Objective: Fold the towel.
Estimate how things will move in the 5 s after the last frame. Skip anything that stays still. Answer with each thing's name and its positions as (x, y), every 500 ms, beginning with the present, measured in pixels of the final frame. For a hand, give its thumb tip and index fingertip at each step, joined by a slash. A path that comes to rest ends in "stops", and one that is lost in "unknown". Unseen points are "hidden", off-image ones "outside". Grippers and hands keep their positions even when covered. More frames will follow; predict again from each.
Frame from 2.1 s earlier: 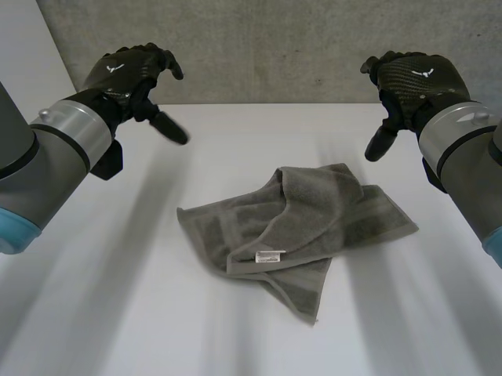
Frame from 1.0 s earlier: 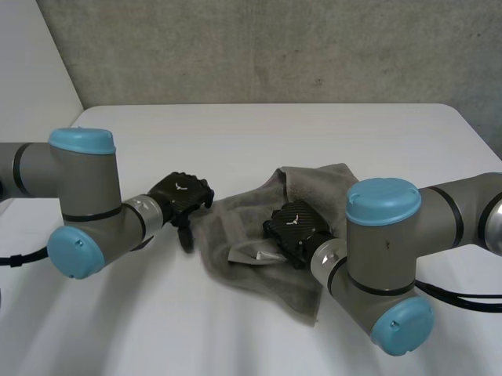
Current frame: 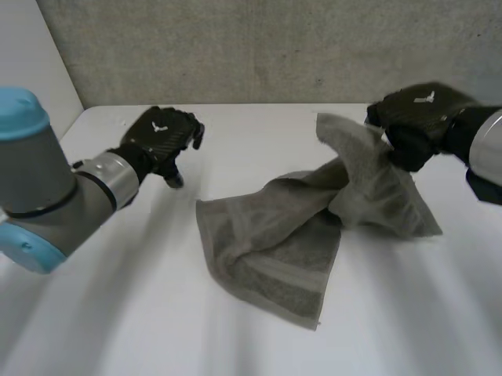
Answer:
gray towel: (318, 219) (314, 239) (314, 239) (314, 237) (284, 129) (260, 215) (255, 233) (255, 233) (258, 231) (263, 226) (270, 182)
left hand: (179, 186)/(196, 147) (245, 204)/(260, 164) (275, 189)/(288, 169) (289, 177)/(298, 167) (159, 39)/(171, 21) (217, 245)/(230, 218) (216, 282)/(230, 253) (199, 277)/(214, 247) (198, 279)/(214, 247) (215, 271)/(231, 240) (206, 204)/(219, 186)
right hand: (392, 158)/(374, 132) (397, 230)/(374, 204) (398, 237)/(376, 210) (397, 229)/(376, 203) (446, 56)/(435, 31) (427, 221)/(388, 163) (394, 253)/(356, 200) (356, 253)/(328, 215) (357, 233)/(338, 205) (404, 188)/(392, 163) (406, 163)/(393, 143)

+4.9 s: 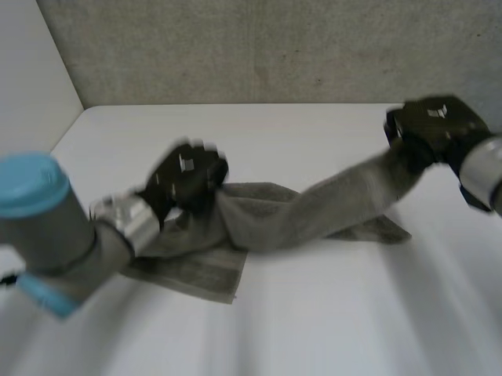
gray towel: (264, 220) (290, 27) (270, 125) (258, 186) (259, 192) (259, 198) (259, 200) (259, 201) (258, 201) (258, 201) (259, 196)
left hand: (206, 204)/(219, 186) outside outside (167, 219)/(182, 190) (158, 205)/(175, 173) (160, 197)/(177, 167) (162, 199)/(179, 174) (156, 197)/(175, 178) (158, 215)/(184, 192) (173, 233)/(203, 211) (171, 239)/(199, 222)
right hand: (406, 163)/(393, 143) outside outside (408, 190)/(396, 168) (407, 200)/(395, 180) (402, 211)/(390, 191) (399, 217)/(387, 197) (396, 218)/(384, 198) (394, 220)/(381, 200) (393, 222)/(380, 201) (398, 209)/(384, 188)

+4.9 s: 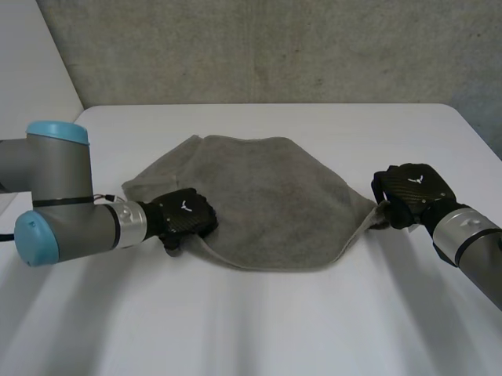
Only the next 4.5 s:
gray towel: (258, 201) (265, 177) (253, 173) (239, 100) (234, 131) (244, 169) (247, 173) (246, 174) (245, 174) (248, 165)
left hand: (175, 252)/(206, 234) (153, 188)/(172, 173) (97, 105)/(112, 84) (109, 79)/(123, 61) (136, 156)/(150, 137) (152, 210)/(165, 186) (150, 217)/(165, 191) (152, 225)/(166, 203) (150, 227)/(164, 208) (136, 208)/(149, 189)
right hand: (393, 222)/(380, 201) (417, 157)/(402, 136) (411, 109)/(394, 85) (382, 73)/(367, 49) (362, 149)/(349, 128) (390, 203)/(379, 181) (411, 199)/(402, 177) (411, 200)/(402, 179) (412, 199)/(403, 178) (417, 188)/(408, 167)

